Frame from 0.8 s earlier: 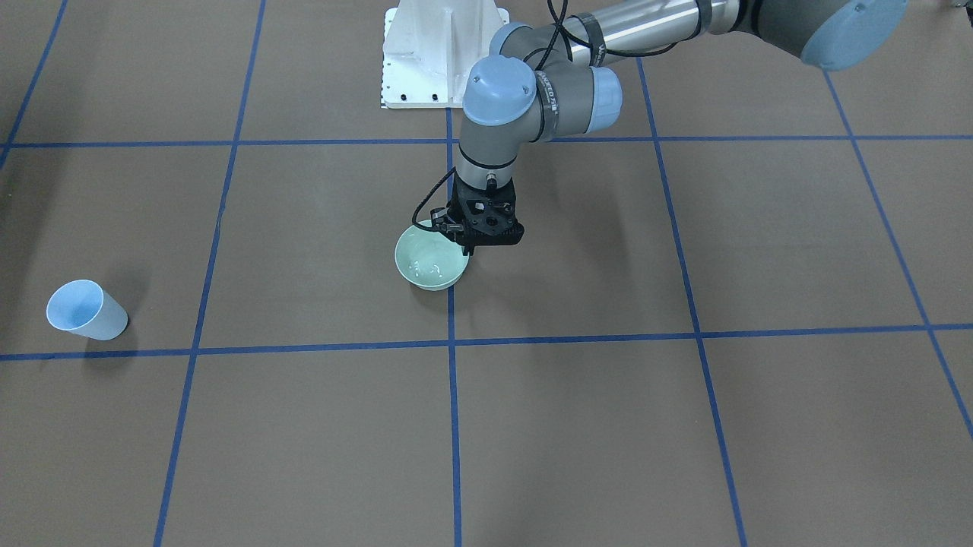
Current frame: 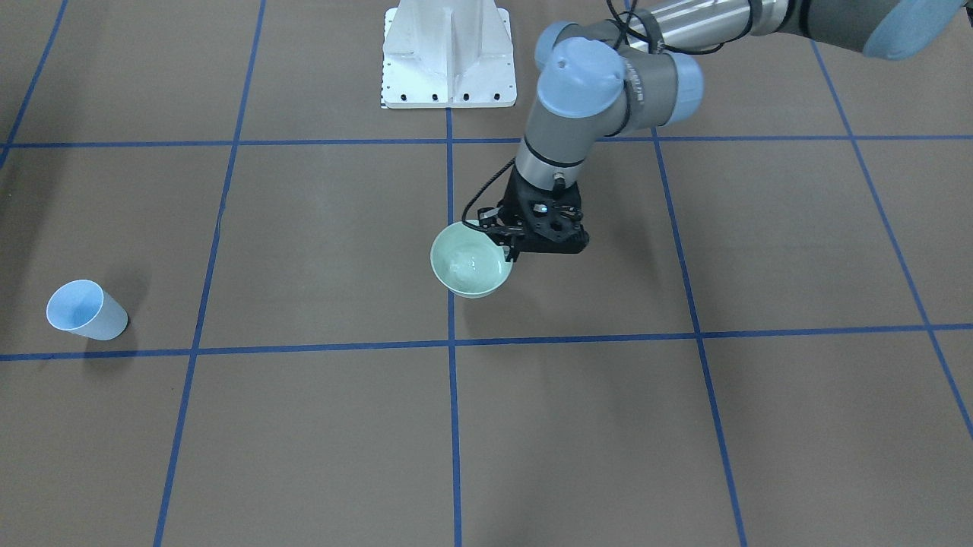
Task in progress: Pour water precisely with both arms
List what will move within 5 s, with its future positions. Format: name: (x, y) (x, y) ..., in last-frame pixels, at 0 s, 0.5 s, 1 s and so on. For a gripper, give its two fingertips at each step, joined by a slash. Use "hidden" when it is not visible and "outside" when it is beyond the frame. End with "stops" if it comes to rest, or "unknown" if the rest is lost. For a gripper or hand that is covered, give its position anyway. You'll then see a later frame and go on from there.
pale green bowl: (471, 260) (622, 259) (732, 260) (763, 266) (770, 271) stops
robot's left gripper: (548, 262)/(547, 262) (686, 267)/(685, 267) (782, 262)/(780, 262) (801, 274)/(800, 273) (813, 286)/(803, 283) (897, 289)/(851, 275) outside/(967, 261) outside outside outside outside

